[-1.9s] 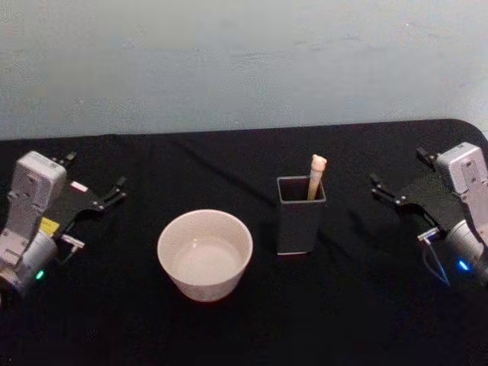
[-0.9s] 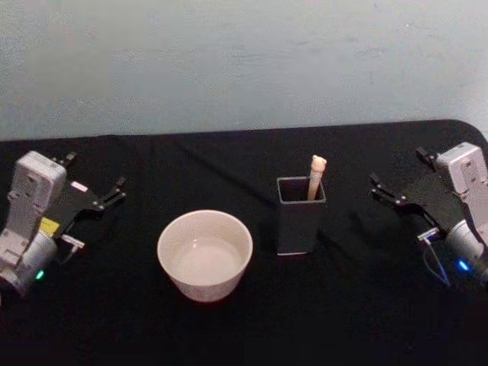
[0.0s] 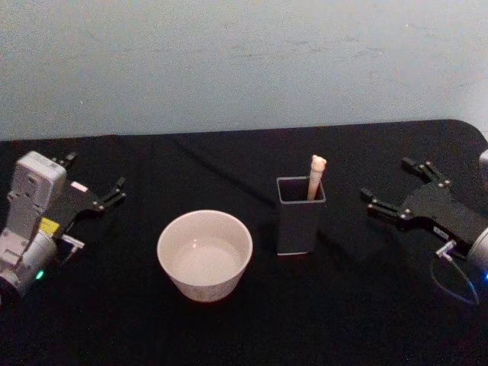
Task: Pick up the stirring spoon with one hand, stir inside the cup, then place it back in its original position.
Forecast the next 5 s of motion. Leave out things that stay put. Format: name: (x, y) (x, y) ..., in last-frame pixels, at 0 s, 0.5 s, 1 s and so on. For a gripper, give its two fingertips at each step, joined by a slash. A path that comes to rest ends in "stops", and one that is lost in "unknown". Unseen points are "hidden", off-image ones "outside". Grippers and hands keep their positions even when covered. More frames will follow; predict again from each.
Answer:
metal spoon with cream handle: (310, 201) (310, 201) (310, 201) (310, 201) (310, 201) (310, 201) (310, 201) (311, 200) (312, 199) (313, 198) (315, 183)
robot's right gripper: (367, 191)/(406, 163) (339, 199)/(375, 168) (317, 185)/(353, 156) (306, 176)/(342, 149) (303, 172)/(338, 146) (303, 172)/(338, 146) (307, 168)/(333, 149) (316, 162)/(326, 155) (317, 162)/(325, 156) (316, 161)/(324, 155) (320, 143)/(329, 137)

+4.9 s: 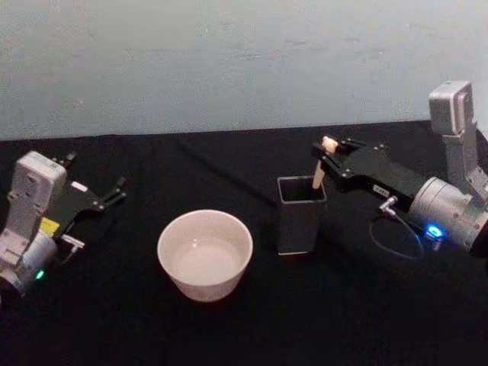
metal spoon with cream handle: (314, 187) (316, 170) (316, 146) (298, 145) (275, 157) (247, 187) (227, 214) (219, 236) (205, 240) (189, 235) (198, 219)
robot's right gripper: (319, 146)/(327, 140) (323, 131)/(332, 126) (325, 104)/(333, 99) (314, 91)/(323, 85) (278, 115)/(287, 109) (248, 145)/(256, 138) (223, 176)/(230, 168) (212, 200)/(219, 191) (197, 209)/(204, 200) (178, 202)/(185, 193) (179, 180)/(186, 172)

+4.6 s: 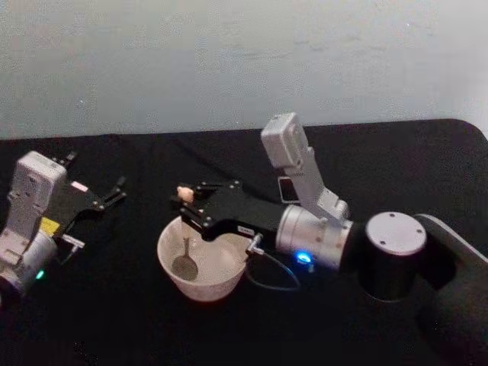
metal spoon with cream handle: (185, 233) (201, 215) (221, 218) (223, 237) (203, 245) (200, 233) (211, 214) (228, 216) (225, 233) (208, 236) (198, 225)
robot's right gripper: (175, 198)/(183, 189) (186, 175)/(193, 168) (213, 181)/(221, 173) (222, 205)/(229, 196) (196, 220)/(203, 210) (180, 200)/(187, 191) (200, 178)/(207, 170) (228, 182)/(235, 174) (225, 203)/(232, 194) (195, 213)/(202, 204) (186, 190)/(194, 182)

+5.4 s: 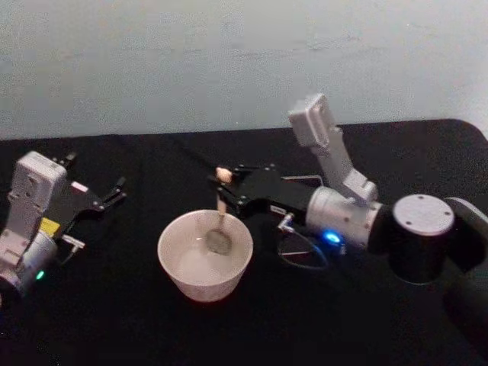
metal spoon with cream handle: (221, 211) (233, 233) (213, 249) (193, 233) (206, 212) (220, 224) (222, 210) (236, 181) (263, 156) (285, 148) (301, 148)
robot's right gripper: (215, 179)/(223, 171) (230, 201)/(236, 193) (209, 222)/(215, 212) (188, 202)/(195, 193) (202, 181)/(209, 173) (217, 193)/(223, 184) (219, 183)/(226, 174) (233, 146)/(241, 138) (270, 115)/(279, 109) (305, 99)/(314, 94) (328, 90)/(337, 86)

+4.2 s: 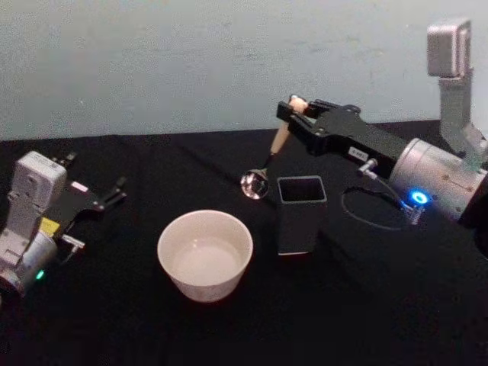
metal spoon with cream handle: (276, 148) (292, 148) (308, 148) (323, 149) (315, 175) (310, 192) (307, 202) (307, 205) (308, 204) (308, 204) (310, 201)
robot's right gripper: (285, 107)/(294, 102) (317, 92)/(326, 88) (332, 93)/(341, 89) (333, 110)/(342, 105) (321, 138)/(329, 132) (311, 158)/(319, 152) (307, 169)/(315, 163) (307, 173)/(315, 167) (308, 173)/(316, 166) (307, 173)/(316, 166) (297, 179)/(323, 159)

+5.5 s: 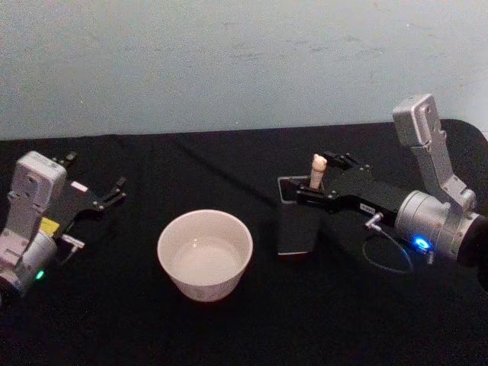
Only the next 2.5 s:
robot's right gripper: (294, 183)/(328, 157) (332, 112)/(378, 96) (359, 140)/(407, 127) (358, 175)/(402, 163) stops

